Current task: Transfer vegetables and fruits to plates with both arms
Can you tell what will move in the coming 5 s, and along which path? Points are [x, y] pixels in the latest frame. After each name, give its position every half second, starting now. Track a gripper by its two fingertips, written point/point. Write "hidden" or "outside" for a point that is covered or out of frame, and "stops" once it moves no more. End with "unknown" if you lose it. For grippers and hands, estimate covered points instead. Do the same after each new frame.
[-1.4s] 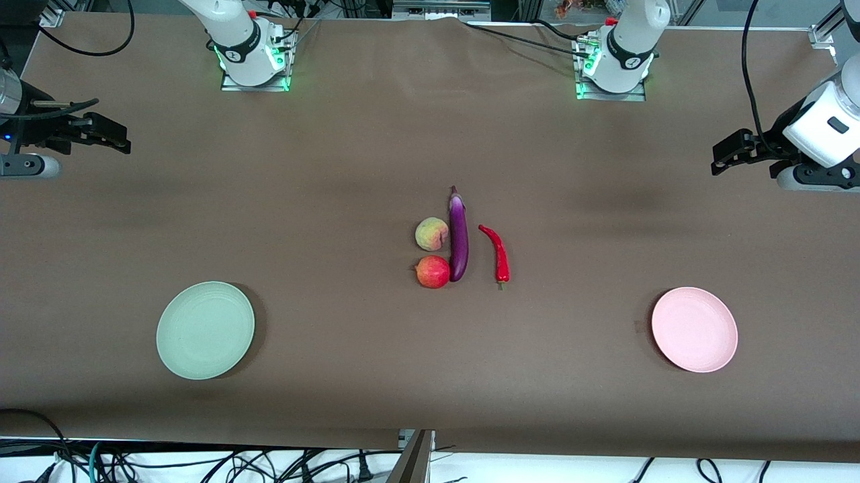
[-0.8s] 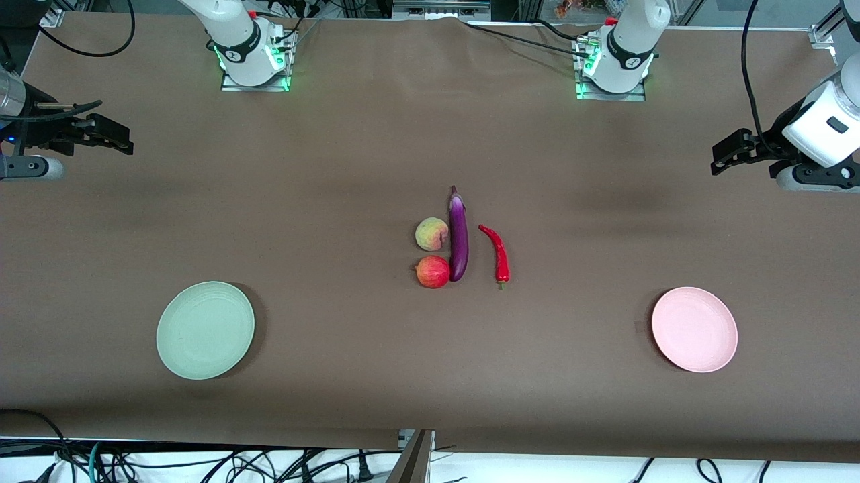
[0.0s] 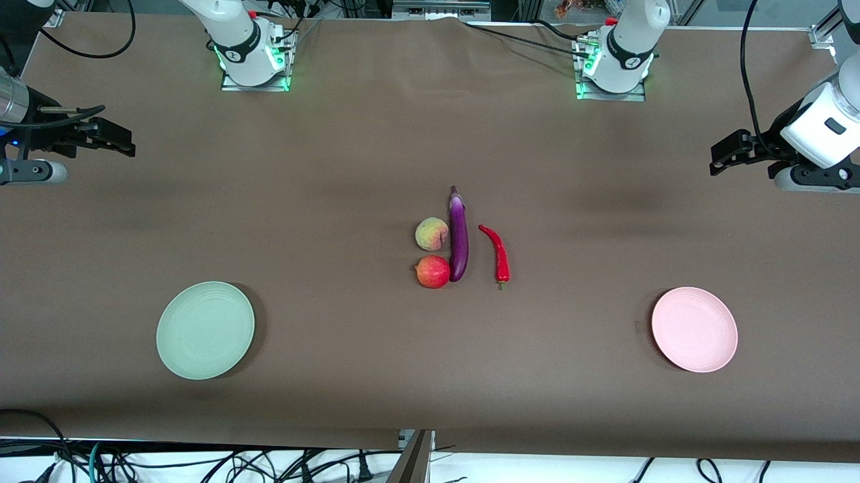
red chili pepper: [499, 254] [499, 254] [499, 254] [499, 254] [499, 254] [499, 254] [499, 254] [499, 254] [502, 255] [546, 270] [664, 288]
robot's left gripper: [713, 171]/[767, 173] [713, 175]/[767, 177] [712, 175]/[766, 177] [709, 167]/[762, 169] [668, 146]/[719, 153] [598, 198]/[643, 202] [524, 243]/[563, 242] [487, 257]/[521, 254] [494, 260]/[509, 259] [542, 278]/[553, 276] [666, 297]/[677, 298]
robot's right gripper: [77, 153]/[131, 152] [77, 153]/[131, 152] [77, 153]/[131, 152] [77, 154]/[131, 153] [88, 163]/[142, 160] [98, 171]/[150, 168] [108, 174]/[159, 171] [110, 179]/[161, 176] [163, 212]/[210, 210] [247, 235]/[290, 236] [348, 239]/[387, 243]

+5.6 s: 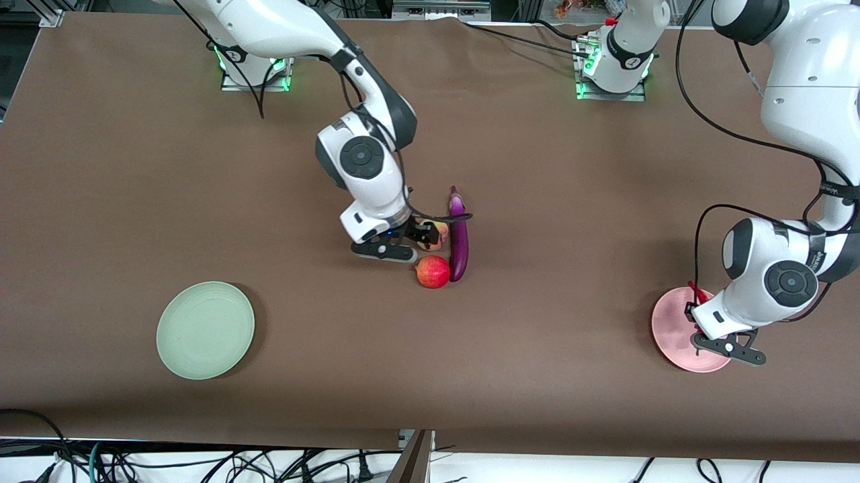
purple eggplant: [458, 236] [458, 236] [458, 236] [458, 236] [458, 236] [458, 236] [458, 236] [458, 236] [461, 238] [522, 264] [628, 294]
yellow-pink peach: [431, 233] [431, 233] [431, 233] [431, 233] [378, 255] [264, 288] [210, 304] [195, 311] stops
robot's left gripper: [698, 324]/[709, 328] [697, 329]/[713, 334] [697, 326]/[741, 338] [718, 289]/[766, 299] [716, 252]/[766, 258] [581, 223]/[625, 228] [470, 217]/[508, 219] [444, 231]/[476, 232] [454, 236]/[468, 236] [506, 261]/[520, 260] [637, 292]/[653, 294]
robot's right gripper: [390, 241]/[426, 246] [409, 237]/[444, 240] [413, 235]/[447, 237] [418, 237]/[445, 238] [366, 253]/[397, 254] [251, 294]/[283, 290] [185, 306]/[215, 300] [182, 317]/[211, 310] [173, 327]/[211, 318] [244, 320]/[284, 315] [349, 294]/[386, 297]

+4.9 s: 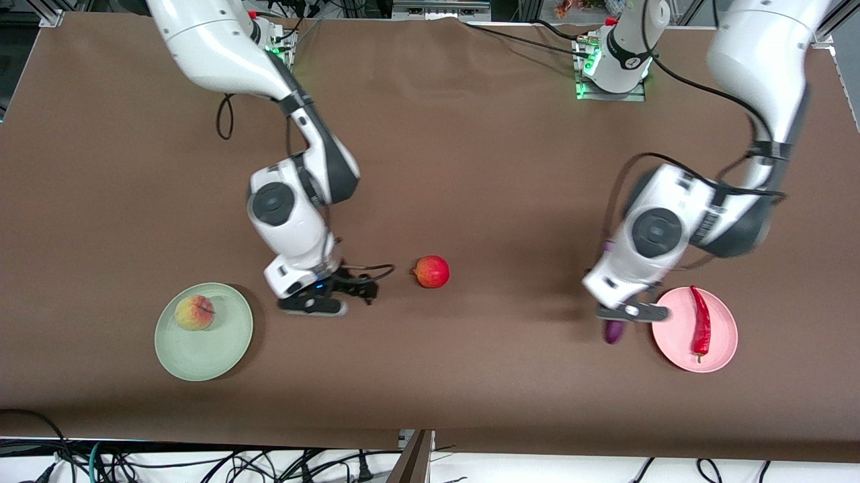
red chili pepper: [701, 322] [701, 322] [708, 325] [714, 328] stops
purple eggplant: [614, 291] [693, 307] [697, 312] [700, 317] stops
red pomegranate: [433, 272] [433, 272] [433, 274] [433, 276] [389, 289] [307, 308] [226, 323] stops
robot's left gripper: [611, 287]/[627, 288] [691, 304]/[708, 307] [686, 314]/[702, 317] [677, 312]/[711, 319] [689, 323]/[734, 326] [703, 288]/[752, 289] [736, 231]/[795, 229] [726, 187]/[780, 184] [722, 175]/[777, 172] stops
robot's right gripper: [332, 298]/[370, 301] [401, 275]/[437, 275] [410, 271]/[446, 269] [418, 275]/[448, 273] [393, 287]/[425, 286] [274, 319]/[310, 314] [197, 325]/[232, 315] [203, 332]/[236, 322] [191, 337]/[232, 325] [144, 282]/[192, 269] [112, 198]/[162, 190]

